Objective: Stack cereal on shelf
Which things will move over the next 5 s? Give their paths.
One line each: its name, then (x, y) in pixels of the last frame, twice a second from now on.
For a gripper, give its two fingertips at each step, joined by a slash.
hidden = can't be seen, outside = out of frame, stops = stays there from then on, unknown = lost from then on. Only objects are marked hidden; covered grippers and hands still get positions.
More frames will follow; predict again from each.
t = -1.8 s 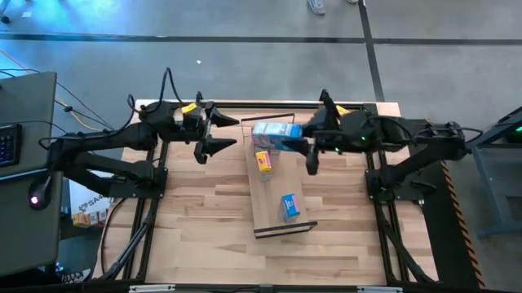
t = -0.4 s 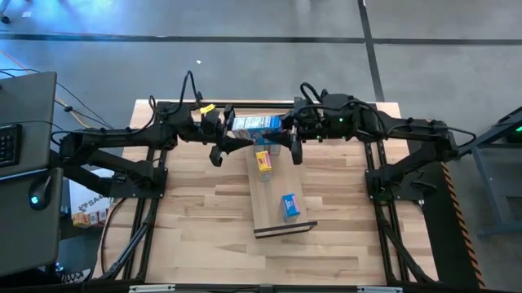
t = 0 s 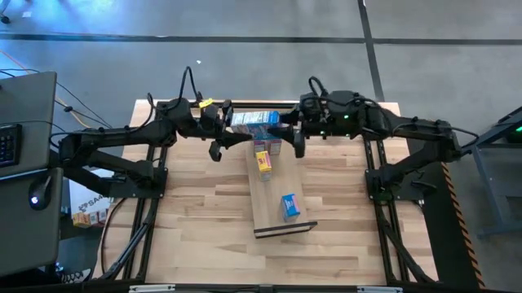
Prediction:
blue cereal box: (256, 125) (241, 104) (239, 103) (246, 103) (253, 107) (256, 109) (263, 109) (268, 134) (263, 142) (263, 144) (257, 145)
robot's left gripper: (253, 128)/(252, 135) (240, 111)/(238, 118) (240, 112)/(238, 117) (249, 115)/(247, 118) (255, 120)/(253, 123) (257, 121)/(256, 126) (258, 130)/(255, 138) (245, 131)/(243, 143) (256, 140)/(253, 153) (260, 148)/(259, 155) (254, 147)/(253, 153)
robot's right gripper: (268, 130)/(270, 121) (284, 145)/(288, 134) (267, 119)/(268, 112) (260, 108)/(262, 101) (260, 107)/(262, 101) (261, 106)/(262, 103) (267, 103)/(268, 99) (269, 129)/(270, 124) (262, 139)/(263, 134) (262, 143)/(263, 137) (268, 142)/(269, 135)

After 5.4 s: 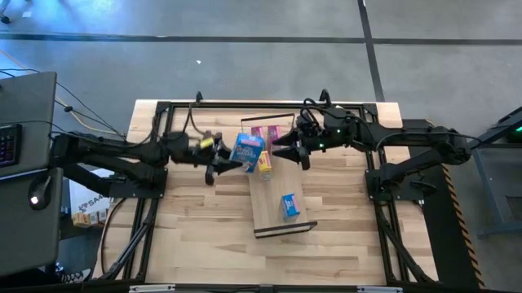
blue cereal box: (246, 153) (245, 179) (250, 199) (253, 207) (262, 209) (263, 212) stops
robot's left gripper: (244, 157)/(243, 163) (235, 186)/(235, 193) (246, 202)/(246, 208) (249, 207)/(248, 215) (258, 209)/(257, 216) (262, 212)/(261, 220) (262, 213)/(259, 226) (254, 208)/(250, 223) (237, 209)/(234, 220) (242, 235)/(242, 235) (253, 222)/(253, 222)
robot's right gripper: (273, 151)/(273, 143) (274, 154)/(273, 145) (273, 153)/(273, 144) (272, 143)/(274, 134) (272, 141)/(275, 133) (272, 141)/(275, 133) (272, 142)/(276, 133) (273, 142)/(276, 133) (273, 140)/(276, 131) (274, 134)/(279, 126) (275, 140)/(279, 131)

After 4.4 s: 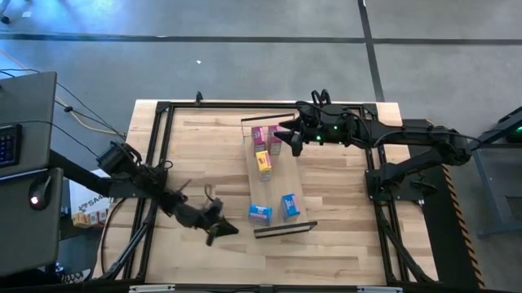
yellow Corn Pops box: hidden hidden hidden hidden hidden hidden hidden (334, 123) (333, 135) (332, 154) (334, 189)
robot's left gripper: (238, 234)/(238, 234) (253, 224)/(253, 224) (253, 219)/(253, 219) (254, 213)/(254, 213) (255, 211)/(255, 211) (235, 182)/(235, 182) (236, 163)/(236, 163) (241, 143)/(241, 143) (242, 135)/(242, 135) (238, 134)/(238, 134) (222, 124)/(222, 124)
robot's right gripper: (274, 134)/(279, 126) (275, 138)/(279, 129) (275, 142)/(279, 133) (275, 148)/(278, 139) (275, 148)/(278, 139) (300, 127)/(310, 124) (329, 128)/(330, 128) (338, 117)/(338, 117) (333, 131)/(333, 131) (327, 151)/(327, 151) (334, 189)/(334, 189)

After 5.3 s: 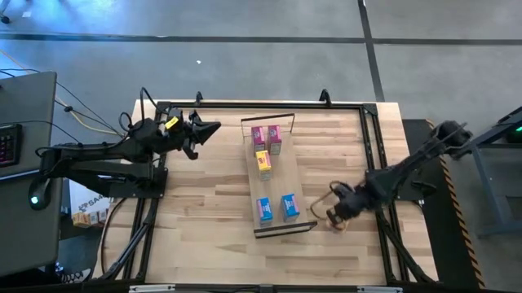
yellow Corn Pops box: (337, 218) (335, 247) (325, 247) (325, 247) (323, 249) (312, 260) (310, 262) (301, 256) (294, 250) (293, 249) (287, 250)
robot's left gripper: (221, 124)/(221, 124) (221, 126)/(221, 126) (219, 120)/(219, 120) (218, 119)/(218, 119) (219, 120)/(219, 120) (219, 120)/(219, 120) (219, 122)/(219, 122) (219, 122)/(219, 122) (219, 122)/(219, 122) (225, 135)/(225, 135) (218, 190)/(218, 190)
robot's right gripper: (340, 217)/(340, 217) (337, 249)/(337, 249) (332, 257)/(332, 257) (348, 238)/(348, 238) (338, 233)/(338, 233) (327, 252)/(327, 252) (333, 291)/(333, 291) (307, 273)/(307, 273) (307, 266)/(307, 266) (319, 247)/(319, 247) (303, 248)/(303, 248)

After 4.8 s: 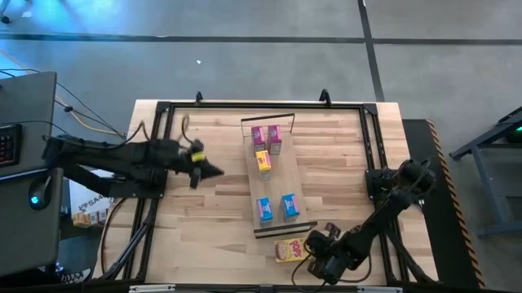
blue cereal box: (264, 212) (257, 213) (257, 214) (257, 214) (258, 212) (258, 212) (257, 211) stops
yellow Corn Pops box: (293, 250) (278, 250) (272, 251) (272, 250) (269, 249) (268, 248) (268, 248) (268, 248) (268, 248) (268, 248) (254, 249)
robot's left gripper: (224, 171)/(224, 171) (212, 203)/(212, 203) (210, 204)/(210, 204) (209, 207)/(209, 207) (211, 201)/(211, 201) stops
robot's right gripper: (310, 249)/(310, 249) (291, 250)/(291, 250) (298, 263)/(298, 263) (298, 266)/(298, 266) (289, 256)/(289, 256) (295, 258)/(295, 258) (287, 247)/(287, 247) (284, 252)/(284, 252) (270, 258)/(270, 258) (275, 254)/(275, 254) (271, 257)/(271, 257)

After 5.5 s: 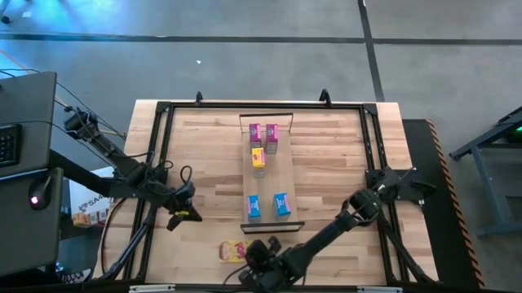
yellow Corn Pops box: (237, 251) (234, 247) (234, 247) (213, 231) (201, 221) (201, 219) (201, 217) (205, 214) (220, 197) (220, 183) (219, 172)
robot's left gripper: (202, 220)/(202, 220) (202, 239)/(202, 239) (226, 253)/(226, 253) (213, 244)/(213, 244) (197, 207)/(197, 207) (199, 202)/(199, 202) (186, 223)/(186, 223) (201, 218)/(201, 218) (220, 190)/(220, 190) (221, 163)/(221, 163) (203, 159)/(203, 159)
robot's right gripper: (247, 257)/(247, 257) (259, 259)/(259, 259) (280, 255)/(280, 255) (301, 240)/(301, 240) (300, 232)/(300, 232) (299, 198)/(299, 198) (332, 203)/(332, 203) (319, 182)/(319, 182) (306, 157)/(306, 157) (292, 144)/(292, 144) (258, 145)/(258, 145)

